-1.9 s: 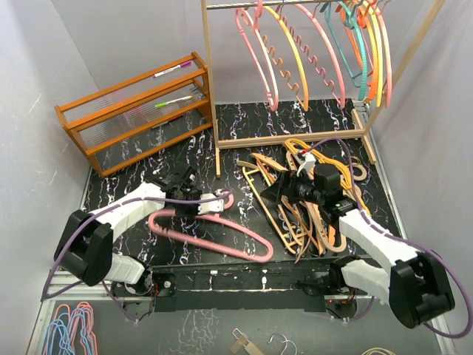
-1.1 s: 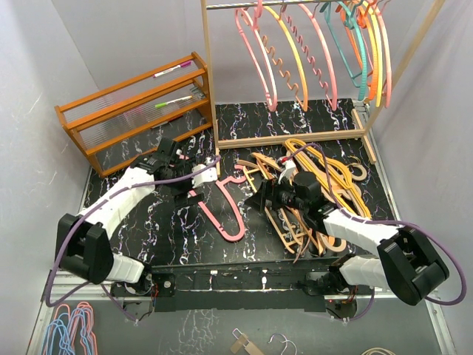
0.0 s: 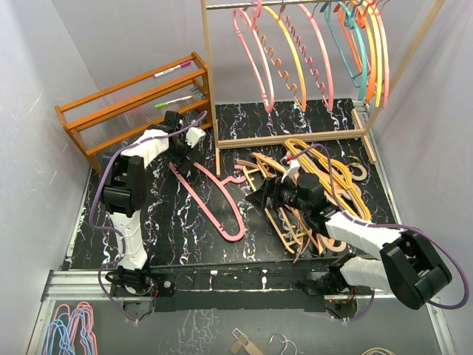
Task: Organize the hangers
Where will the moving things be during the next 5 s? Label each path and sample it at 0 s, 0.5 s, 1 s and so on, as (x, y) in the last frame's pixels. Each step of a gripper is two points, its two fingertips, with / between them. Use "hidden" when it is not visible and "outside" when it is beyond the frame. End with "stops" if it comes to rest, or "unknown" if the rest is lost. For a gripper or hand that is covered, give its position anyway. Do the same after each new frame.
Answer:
pink plastic hanger: (212, 196) (212, 196) (214, 195) (216, 195) (210, 197) (208, 194) (209, 193) (211, 186) (212, 174) (227, 155) (254, 142)
left gripper: (179, 170)/(194, 163) (176, 165)/(187, 162) (173, 160)/(180, 162) (171, 164)/(175, 165) (162, 162)/(166, 163) (158, 160)/(162, 160) (157, 159)/(162, 159) (158, 154)/(162, 154) (159, 147)/(164, 141) (157, 135)/(162, 103) (143, 126)/(149, 92)
right gripper: (246, 198)/(261, 209) (246, 199)/(261, 210) (246, 202)/(260, 212) (246, 205)/(260, 214) (246, 208)/(259, 218) (245, 206)/(258, 216) (248, 205)/(263, 215) (248, 206)/(260, 213) (248, 204)/(256, 208) (263, 185)/(267, 190) (288, 176)/(292, 182)

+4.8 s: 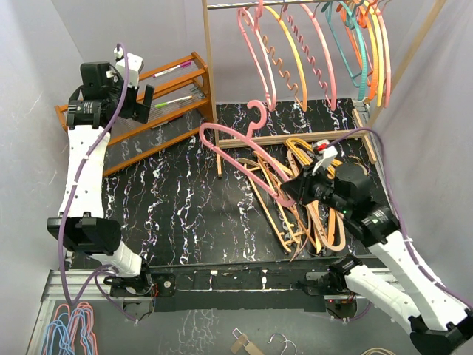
pink plastic hanger: (249, 155) (264, 117) (261, 78) (249, 49) (235, 50) (237, 51) (256, 50) (301, 46) (333, 47) (328, 48) (336, 48)
pink plastic hanger: (259, 54) (257, 53) (260, 52) (259, 49) (258, 50) (259, 50) (263, 50) (305, 47) (336, 47) (334, 49) (341, 48)
yellow hanger with wavy bar: (287, 55) (286, 55) (287, 54) (287, 53) (288, 53) (289, 53) (290, 53) (318, 49) (347, 49) (351, 50) (355, 50)
pink hanger with wavy bar: (316, 53) (313, 53) (315, 52) (315, 52) (315, 52) (316, 52) (316, 52) (325, 50) (355, 50) (359, 50) (364, 50)
teal hanger: (350, 48) (350, 48) (350, 48) (350, 48) (350, 48) (350, 48) (348, 48) (353, 47) (365, 47) (372, 46) (375, 46)
left gripper: (145, 122)/(151, 87) (140, 134)/(146, 100) (139, 136)/(144, 102) (139, 138)/(144, 104) (139, 138)/(144, 104) (139, 138)/(144, 104) (139, 138)/(144, 104) (139, 138)/(144, 104) (140, 140)/(146, 106) (182, 168)/(198, 146) (201, 173)/(222, 154)
right gripper: (282, 186)/(286, 192) (299, 155)/(304, 162) (291, 117)/(295, 123) (279, 85)/(283, 92) (266, 81)/(269, 89) (264, 76)/(268, 84) (277, 85)/(280, 91) (315, 82)/(317, 90) (343, 82)/(344, 91) (328, 111)/(329, 133) (319, 146)/(305, 170)

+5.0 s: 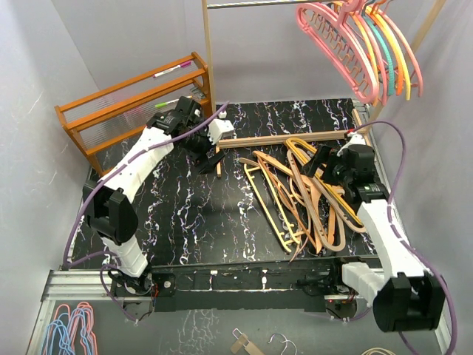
yellow hanger with metal hook: (329, 178) (329, 178) (328, 178) (308, 188) (287, 201) (274, 208) (275, 206) (274, 206) (271, 203) (259, 205) (211, 235)
yellow hanger with metal hook: (328, 181) (328, 181) (327, 181) (307, 190) (286, 203) (274, 210) (274, 209) (273, 208) (270, 205) (259, 208) (211, 236)
pale yellow thin hanger: (275, 207) (275, 207) (275, 207) (265, 221) (250, 241) (240, 255) stops
beige plastic hanger: (320, 200) (320, 200) (320, 200) (308, 215) (293, 228) (282, 236) (282, 236) (282, 236) (281, 235) (280, 234) (282, 231)
beige plastic hanger: (332, 186) (332, 186) (332, 186) (313, 195) (291, 208) (278, 214) (279, 213) (279, 213) (278, 212) (277, 209) (279, 205)
light wooden hanger: (305, 187) (305, 187) (305, 187) (292, 205) (277, 224) (267, 235) stops
thin brown wooden hanger: (287, 204) (287, 204) (287, 204) (273, 220) (259, 239) (249, 251) stops
curved tan hanger: (287, 199) (287, 199) (287, 199) (276, 214) (264, 232) (256, 244) stops
left gripper: (202, 173)/(223, 155) (200, 184)/(220, 165) (200, 186)/(220, 166) (194, 187)/(216, 169) (200, 182)/(215, 159) (210, 181)/(220, 152) (225, 187)/(239, 162) (241, 192)/(258, 172) (236, 188)/(246, 177) (222, 188)/(226, 186) (169, 211)/(177, 208)
right gripper: (319, 148)/(304, 172) (310, 145)/(302, 172) (303, 144)/(295, 169) (279, 163)/(269, 188) (261, 180)/(248, 205) (247, 193)/(253, 213) (254, 191)/(270, 210) (266, 186)/(278, 208) (265, 187)/(278, 208) (264, 190)/(277, 210) (257, 196)/(271, 215)

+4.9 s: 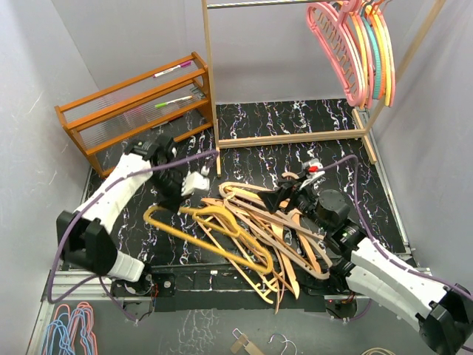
beige plastic hanger: (282, 232) (287, 224) stops
beige plastic hanger: (279, 206) (283, 199) (285, 197) stops
light wooden hanger: (267, 234) (271, 227) stops
thin brown wooden hanger: (250, 249) (258, 245) stops
left gripper: (171, 212)/(175, 209) (162, 209)/(185, 199) (171, 204)/(196, 194) (195, 214)/(218, 200) (195, 216)/(217, 203) (197, 214)/(215, 203) (198, 214)/(208, 208) (197, 215)/(207, 210) (191, 217)/(215, 205) (191, 223)/(217, 210) (194, 224)/(222, 213)
right gripper: (259, 194)/(272, 213) (247, 213)/(265, 227) (245, 215)/(264, 229) (245, 215)/(264, 228) (245, 214)/(264, 228) (245, 214)/(264, 228) (245, 214)/(264, 227) (244, 215)/(263, 228) (243, 218)/(262, 229) stops

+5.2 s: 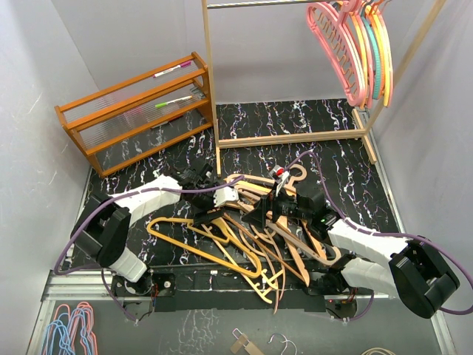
yellow hanger with metal hook: (207, 241) (206, 237) (205, 228) (201, 219) (201, 214) stops
yellow hanger with metal hook: (207, 242) (206, 238) (205, 230) (201, 220) (201, 215) stops
left gripper: (196, 225)/(224, 214) (199, 219)/(215, 213) (195, 209)/(201, 207) (188, 199)/(195, 197) (186, 194)/(203, 190) (188, 185)/(211, 179) (198, 173)/(211, 166) (205, 168)/(214, 160) (205, 172)/(215, 163) (205, 177)/(215, 168) (203, 177)/(210, 172)
right gripper: (242, 219)/(262, 229) (242, 219)/(262, 229) (241, 217)/(261, 228) (239, 214)/(258, 224) stops

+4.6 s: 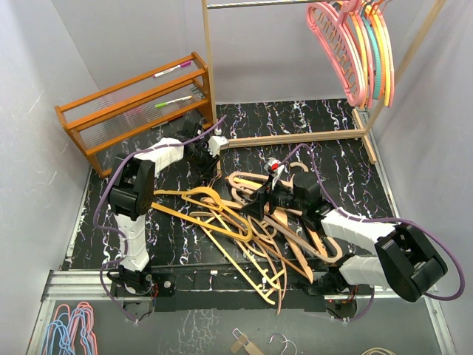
yellow hanger with metal hook: (201, 210) (203, 212) (205, 210) (208, 205) (211, 200) (210, 186) (208, 176) (223, 166) (273, 116) (274, 83) (270, 58)
yellow hanger with metal hook: (201, 212) (203, 213) (205, 212) (208, 210) stops
left gripper: (205, 179)/(214, 171) (203, 176)/(209, 172) (198, 170)/(202, 169) (192, 163)/(196, 162) (190, 159)/(195, 158) (187, 146)/(191, 145) (184, 138)/(189, 136) (183, 137)/(199, 119) (168, 143)/(188, 117) (161, 146)/(179, 117) (160, 146)/(179, 117)
right gripper: (241, 211)/(260, 220) (241, 212)/(260, 221) (239, 211)/(258, 220) (236, 208)/(256, 215) (237, 201)/(257, 209) (236, 193)/(256, 202) (238, 189)/(252, 197) (251, 182)/(258, 188) (292, 146)/(297, 153) (289, 111)/(293, 118) (287, 84)/(290, 92)

